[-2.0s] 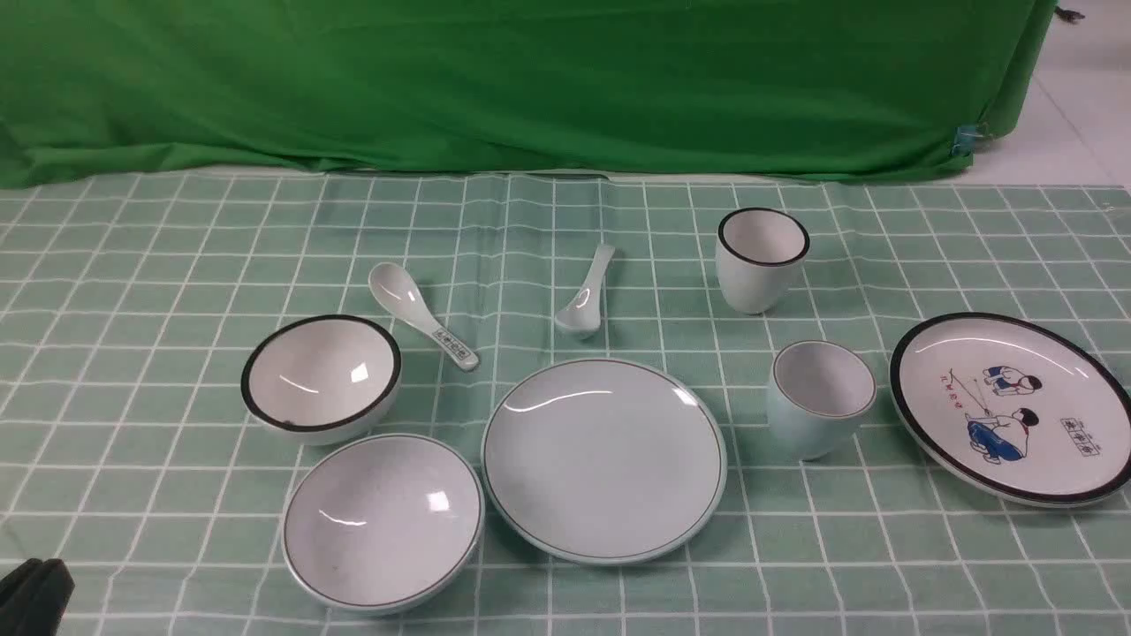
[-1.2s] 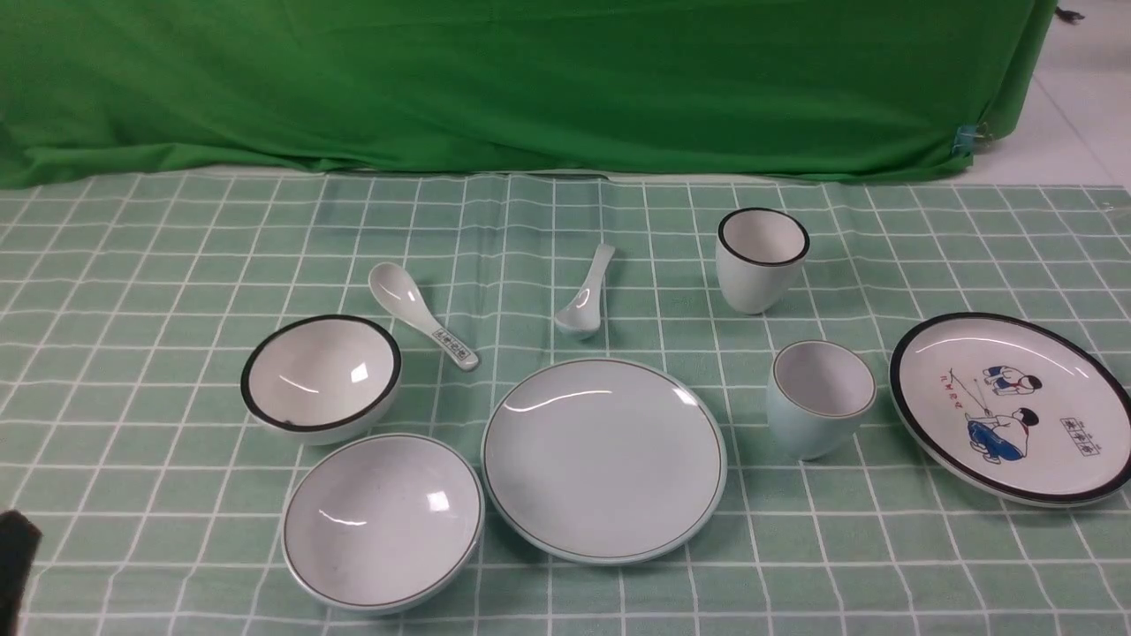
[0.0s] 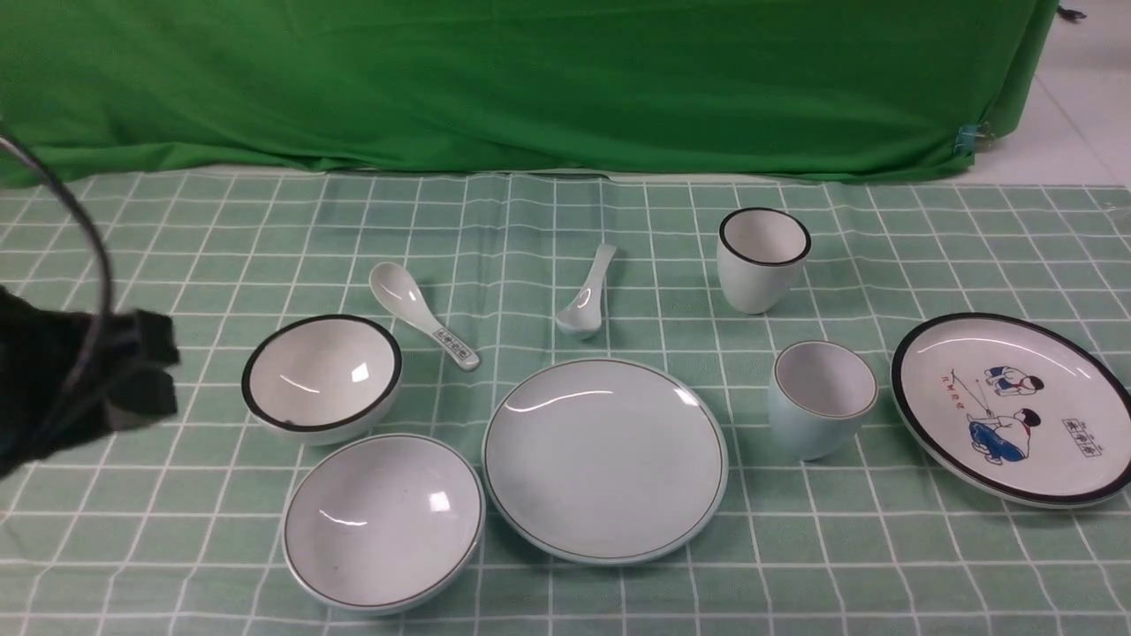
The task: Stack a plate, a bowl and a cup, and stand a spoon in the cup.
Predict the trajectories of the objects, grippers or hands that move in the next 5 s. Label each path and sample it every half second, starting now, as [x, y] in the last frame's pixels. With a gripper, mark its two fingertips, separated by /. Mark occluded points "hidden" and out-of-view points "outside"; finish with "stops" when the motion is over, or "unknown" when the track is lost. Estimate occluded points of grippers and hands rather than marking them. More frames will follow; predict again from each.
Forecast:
pale blue bowl: [384, 523] [384, 523] [382, 523] [436, 487] [573, 397] [604, 431] stops
pale blue cup: [822, 399] [822, 399] [822, 399] [822, 399] [822, 399] [822, 399] [822, 399] [806, 355] [715, 327] [619, 405] [615, 407]
robot's left gripper: [159, 400]/[162, 399] [288, 485]/[288, 485] [274, 497]/[322, 503] [289, 512]/[293, 513] [481, 383]/[484, 383] [531, 421]/[534, 421] [524, 408]/[556, 411] [455, 256]/[459, 257] [355, 447]/[356, 447] [353, 455]/[354, 455] [362, 436]/[363, 437]
robot's right gripper: outside outside [961, 498]/[967, 494] [954, 455]/[964, 450] outside [1032, 371]/[1061, 368] [879, 362]/[938, 363] [840, 384]/[849, 383] [706, 314]/[715, 310] [644, 385]/[655, 380] [633, 387]/[661, 374]

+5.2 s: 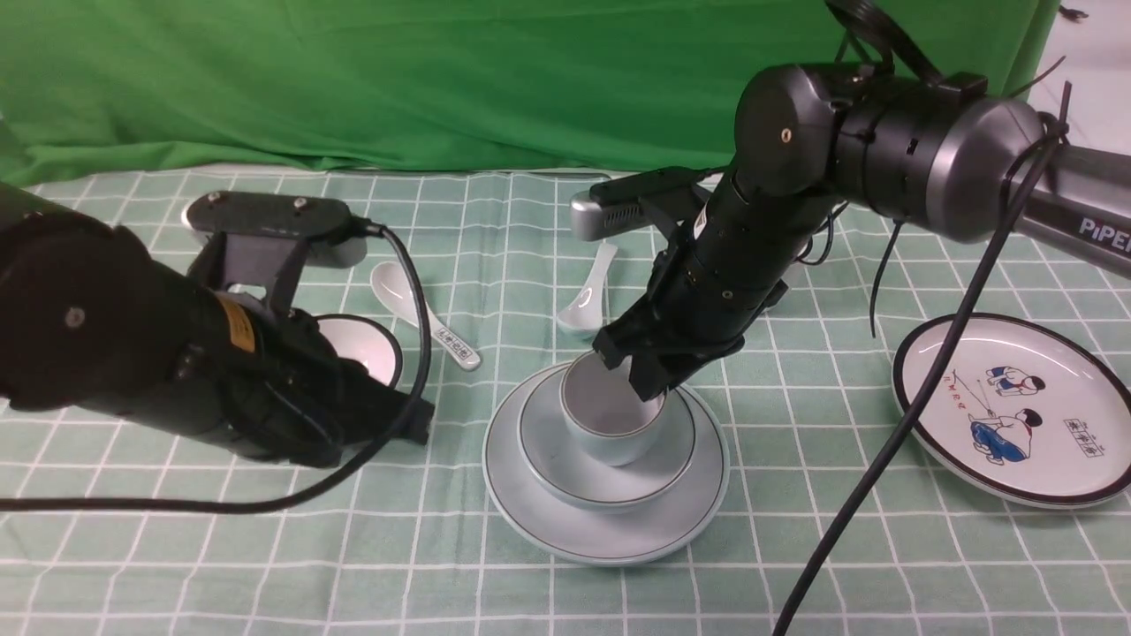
plain pale ceramic spoon: [587, 295] [587, 295] [587, 295] [587, 295] [587, 295] [587, 295] [574, 185] [559, 87] [520, 170] [562, 196] [598, 255]
robot's left gripper: [365, 432]/[366, 433] [422, 284]/[423, 284] [575, 181]/[579, 182] [580, 225]/[632, 235] [571, 259]/[621, 271] [584, 268]/[612, 275] [579, 249]/[591, 253] [584, 51]/[593, 53] [537, 122]/[541, 123] [549, 203]/[552, 205] [614, 251]/[618, 254]
robot's right gripper: [637, 386]/[658, 377] [691, 340]/[740, 310] [1020, 184]/[1023, 183] [1060, 280]/[1063, 279] [1052, 272]/[1056, 271] [1049, 268]/[1056, 266] [1045, 265]/[1056, 262] [1038, 266]/[1051, 262] [1034, 263]/[1048, 259] [1030, 263]/[1044, 260] [1014, 256]/[1030, 253]

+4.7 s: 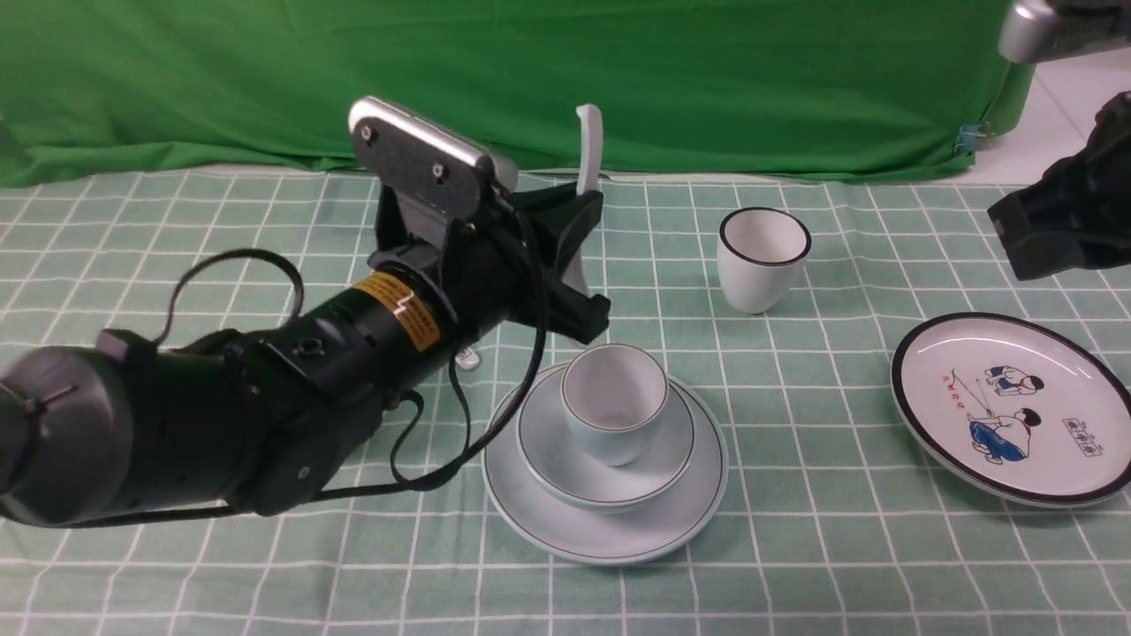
plain pale ceramic spoon: [580, 207] [610, 288] [610, 348] [606, 357] stops
robot's left gripper: [588, 206]/[592, 208] [622, 269]/[626, 272] [619, 292]/[633, 302] [564, 259]/[590, 275] [288, 323]/[289, 323] [108, 522]/[109, 523] [79, 521]/[81, 522] [11, 498]/[14, 498] [47, 573]/[50, 573] stops
robot's right gripper: [1019, 259]/[1033, 255] [1013, 255]/[1029, 251] [1010, 250]/[1028, 245] [1043, 225]/[1064, 219] outside outside outside outside outside outside outside

